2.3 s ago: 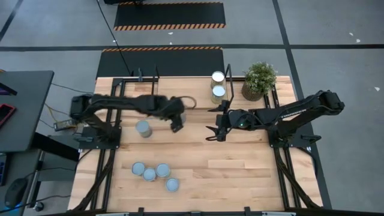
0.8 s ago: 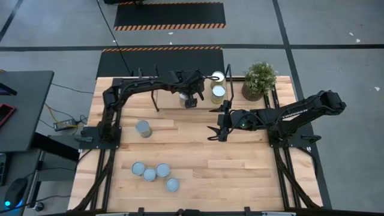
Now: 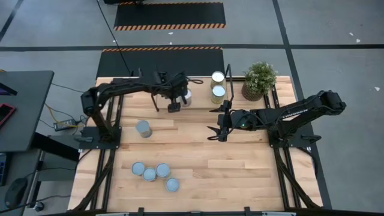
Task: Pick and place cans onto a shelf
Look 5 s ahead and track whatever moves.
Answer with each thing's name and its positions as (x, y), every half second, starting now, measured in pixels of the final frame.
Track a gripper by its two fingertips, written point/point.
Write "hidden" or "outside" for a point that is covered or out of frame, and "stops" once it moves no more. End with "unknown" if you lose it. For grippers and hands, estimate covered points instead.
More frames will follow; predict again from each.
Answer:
tin can with white lid: (185, 98) (188, 96) (191, 94) (195, 93) (199, 92) (202, 91) (202, 91) (204, 89) (205, 88) stops
robot's left gripper: (177, 89)/(179, 104) (179, 83)/(183, 97) (186, 80)/(190, 94) (181, 78)/(185, 92) (188, 81)/(192, 94) (189, 83)/(194, 96) (195, 84)/(199, 98) (197, 80)/(200, 93) (199, 77)/(203, 91) (198, 80)/(201, 95) (177, 87)/(182, 102)
robot's right gripper: (207, 127)/(209, 112) (207, 126)/(209, 112) (206, 126)/(209, 111) (206, 123)/(209, 108) (206, 123)/(209, 108) (206, 122)/(209, 107) (206, 121)/(210, 107) (206, 121)/(210, 106) (206, 121)/(209, 106) (206, 116)/(210, 101) (205, 108)/(209, 94)

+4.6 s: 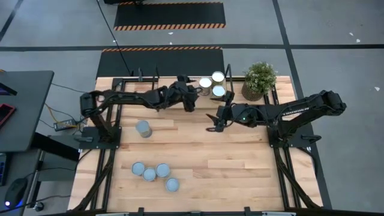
robot's left gripper: (195, 81)/(198, 95) (175, 87)/(180, 103) (164, 96)/(169, 112) (153, 99)/(159, 114) (144, 98)/(151, 113) (145, 101)/(152, 115) (145, 102)/(152, 115) (145, 102)/(152, 115) (145, 103)/(152, 116) (147, 109)/(151, 123) (143, 125)/(146, 138)
robot's right gripper: (206, 113)/(210, 99) (204, 108)/(208, 94) (197, 101)/(199, 87) (201, 95)/(202, 82) (203, 90)/(204, 78) (204, 90)/(205, 78) (204, 88)/(205, 76) (204, 87)/(204, 74) (200, 91)/(200, 78) (198, 109)/(197, 97) (206, 122)/(206, 109)

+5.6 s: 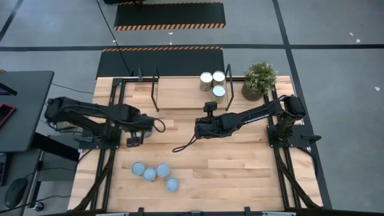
tin can with bluish lid: (143, 128) (143, 128) (144, 128) (145, 128) (146, 127) (152, 124) (171, 111) (176, 100) (176, 97) stops
robot's left gripper: (134, 123)/(136, 138) (136, 119)/(136, 134) (141, 118)/(142, 132) (142, 119)/(144, 133) (143, 122)/(146, 134) (151, 122)/(154, 133) (170, 108)/(173, 119) (176, 93)/(175, 104) (172, 90)/(171, 100) (175, 90)/(174, 101) (177, 87)/(176, 98)
robot's right gripper: (204, 121)/(205, 108) (206, 122)/(205, 109) (205, 124)/(205, 111) (205, 124)/(205, 111) (206, 126)/(205, 113) (213, 125)/(214, 111) (218, 123)/(221, 109) (218, 124)/(220, 110) (216, 124)/(219, 110) stops

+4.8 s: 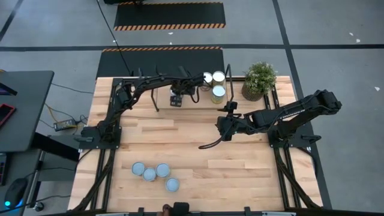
robot's left gripper: (176, 87)/(175, 98) (179, 86)/(178, 97) (178, 85)/(177, 97) (178, 85)/(177, 97) (178, 86)/(178, 97) (179, 88)/(179, 99) (178, 89)/(178, 102) (179, 88)/(178, 102) (180, 85)/(179, 99) (178, 79)/(180, 94) (182, 84)/(184, 100)
robot's right gripper: (215, 125)/(218, 111) (214, 124)/(217, 110) (209, 123)/(213, 108) (204, 121)/(209, 107) stops

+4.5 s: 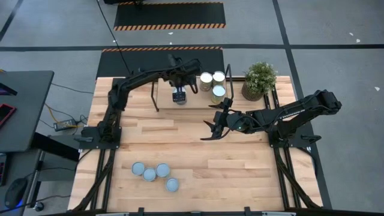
robot's left gripper: (178, 79)/(180, 94) (182, 84)/(184, 100) (180, 89)/(182, 105) (178, 90)/(181, 107) (176, 92)/(178, 110) (162, 101)/(165, 117) (153, 101)/(156, 116) (146, 101)/(149, 117) (146, 105)/(149, 120) stops
robot's right gripper: (204, 121)/(209, 106) (203, 120)/(208, 106) (203, 120)/(208, 106) (201, 122)/(205, 107) (200, 127)/(203, 111) (200, 125)/(203, 110) (190, 117)/(193, 102) (176, 108)/(178, 93) (169, 101)/(170, 87) (173, 94)/(176, 81) (177, 93)/(181, 80)

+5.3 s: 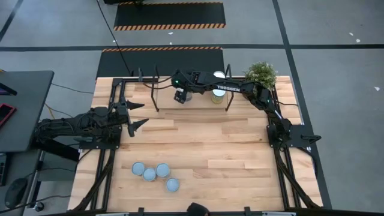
tin can with bluish lid: (185, 93) (187, 92) (190, 91) (193, 90) (196, 90) (198, 90) (200, 91) (203, 92) stops
robot's right gripper: (179, 92)/(186, 80) (181, 93)/(188, 82) (179, 85)/(186, 74) (183, 85)/(191, 75) (181, 82)/(189, 71) (187, 79)/(195, 69) (191, 81)/(199, 71) (194, 84)/(201, 73) (197, 85)/(204, 73) (193, 87)/(200, 75) (198, 100)/(199, 86)

